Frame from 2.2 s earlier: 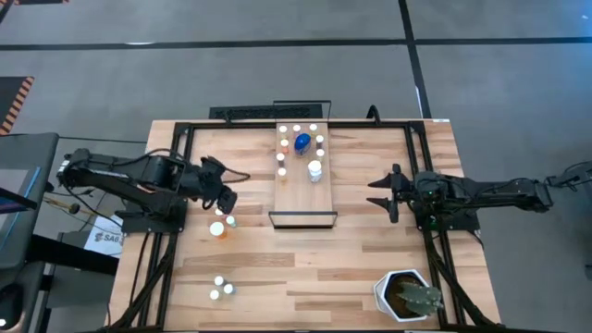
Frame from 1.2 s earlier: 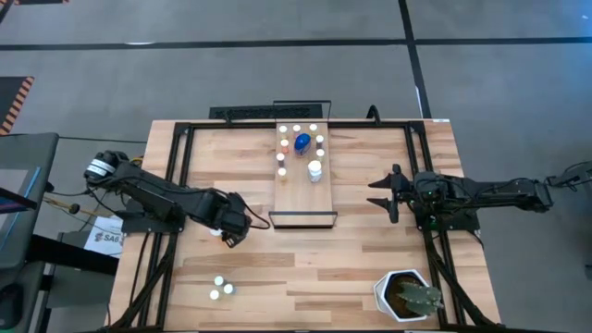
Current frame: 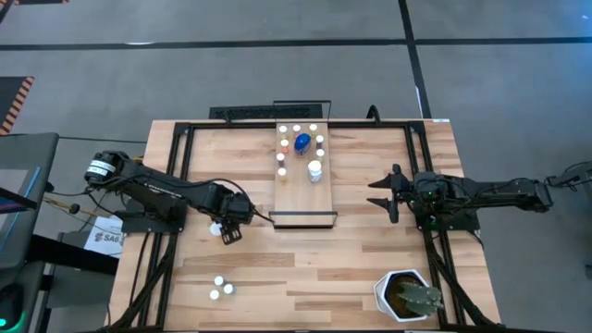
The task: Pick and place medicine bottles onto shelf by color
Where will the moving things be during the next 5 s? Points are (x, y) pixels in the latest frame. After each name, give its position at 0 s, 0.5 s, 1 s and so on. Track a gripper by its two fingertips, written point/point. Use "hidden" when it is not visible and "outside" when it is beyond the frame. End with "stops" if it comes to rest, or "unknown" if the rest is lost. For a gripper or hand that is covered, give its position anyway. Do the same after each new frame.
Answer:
teal bottle with white cap: hidden hidden hidden hidden hidden (274, 154) (287, 162) (295, 167) stops
robot's left gripper: (229, 214)/(232, 225) (232, 212)/(234, 216) (240, 178)/(242, 184) (249, 150)/(251, 155) (254, 138)/(256, 143) (268, 145)/(269, 151) (285, 160)/(285, 166) (292, 164)/(291, 169) stops

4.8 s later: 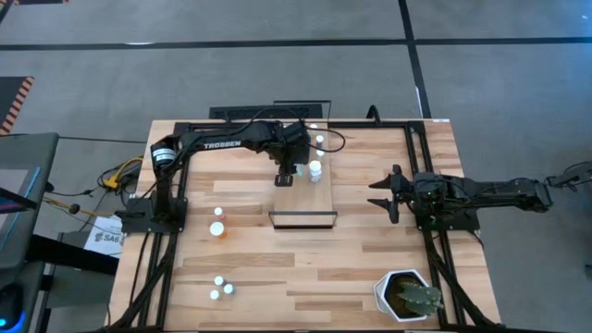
teal bottle with white cap: (299, 169) (295, 164) (292, 164) (291, 164) (292, 164) (292, 164) (287, 165) (279, 167) stops
robot's left gripper: (296, 165)/(295, 170) (292, 160)/(292, 165) (290, 159)/(290, 164) (289, 159)/(289, 165) (290, 160)/(290, 165) (289, 159)/(289, 166) (290, 158)/(289, 167) (294, 156)/(294, 166) (277, 160)/(278, 170) (267, 168)/(270, 177) (265, 167)/(269, 177)

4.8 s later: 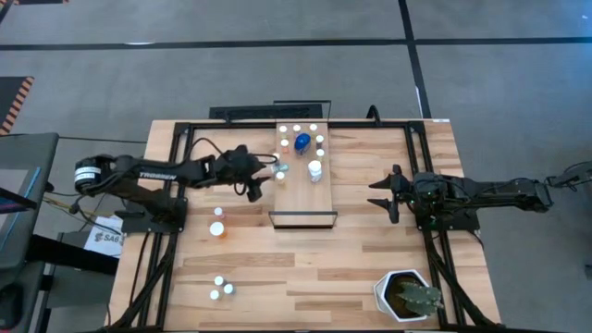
robot's left gripper: (266, 167)/(270, 177) (267, 166)/(271, 176) (271, 166)/(276, 175) (271, 164)/(275, 173) (272, 164)/(276, 173) (273, 165)/(277, 174) (274, 168)/(276, 173) (276, 166)/(278, 172) (275, 161)/(277, 166) (279, 158)/(281, 164) (282, 158)/(284, 165)

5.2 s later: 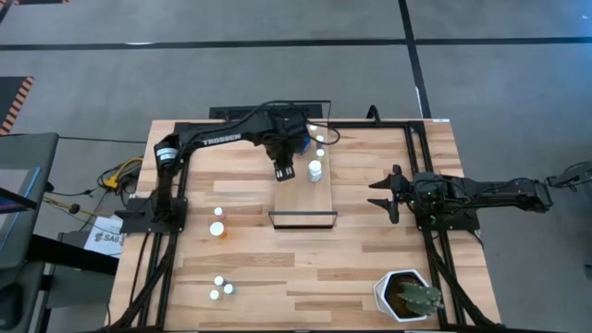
robot's left gripper: (284, 158)/(286, 165) (289, 158)/(290, 164) (290, 159)/(292, 166) (291, 160)/(292, 166) (291, 157)/(293, 167) (283, 150)/(286, 163) (236, 178)/(245, 188) (215, 203)/(227, 209) (214, 209)/(226, 215) (218, 209)/(225, 213) (227, 201)/(232, 204)

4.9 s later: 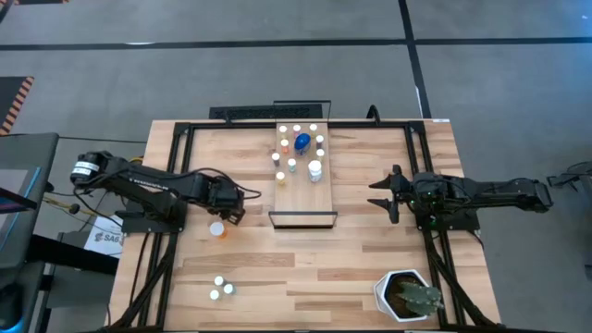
robot's left gripper: (224, 206)/(229, 208) (244, 184)/(249, 188) (264, 176)/(268, 181) (275, 175)/(278, 180) (285, 171)/(287, 176) (291, 170)/(293, 176) (293, 171)/(295, 177) stops

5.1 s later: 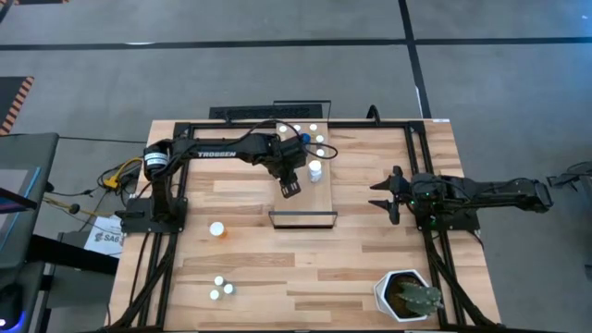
yellow bottle with white cap: (280, 178) (280, 178) (278, 179) (273, 180) (261, 189) stops

